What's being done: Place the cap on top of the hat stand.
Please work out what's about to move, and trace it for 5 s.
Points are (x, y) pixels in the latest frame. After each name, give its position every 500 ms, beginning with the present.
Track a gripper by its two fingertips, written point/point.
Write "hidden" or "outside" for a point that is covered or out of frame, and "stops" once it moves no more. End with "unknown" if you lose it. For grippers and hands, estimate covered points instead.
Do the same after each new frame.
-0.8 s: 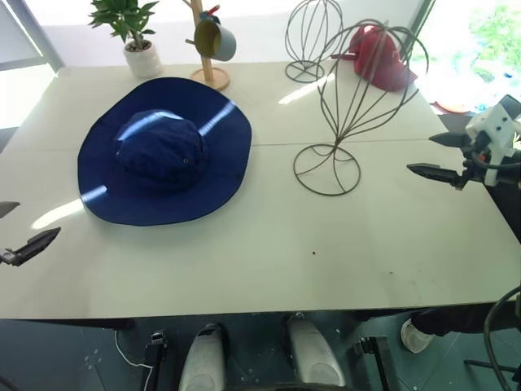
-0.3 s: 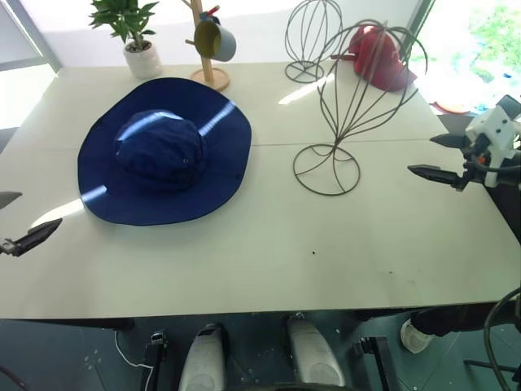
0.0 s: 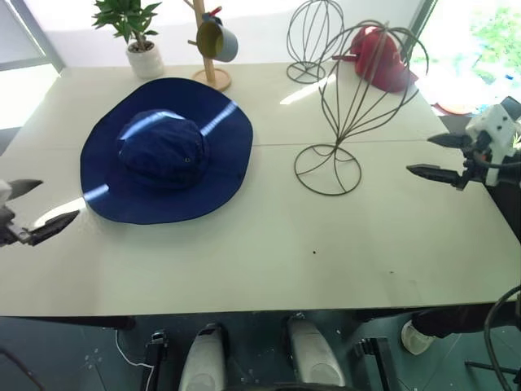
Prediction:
navy blue wide-brim hat: (164, 152) (164, 152) (173, 150) (178, 146) (200, 104) (225, 55) (291, 58) (365, 88) (382, 114) (377, 123) (379, 123)
left gripper: (43, 182)/(80, 210) (125, 196)/(130, 242) (155, 189)/(157, 229) (171, 180)/(171, 197) (186, 129)/(184, 137) (203, 68)/(200, 74) (250, 45)/(248, 50) (295, 83)/(292, 88) (307, 120)/(305, 124) (309, 128)/(302, 148) (260, 106)/(260, 147)
right gripper: (427, 139)/(405, 168) (388, 184)/(389, 228) (383, 181)/(380, 229) (377, 176)/(372, 226) (415, 145)/(402, 195) (463, 107)/(441, 157) outside outside outside outside outside

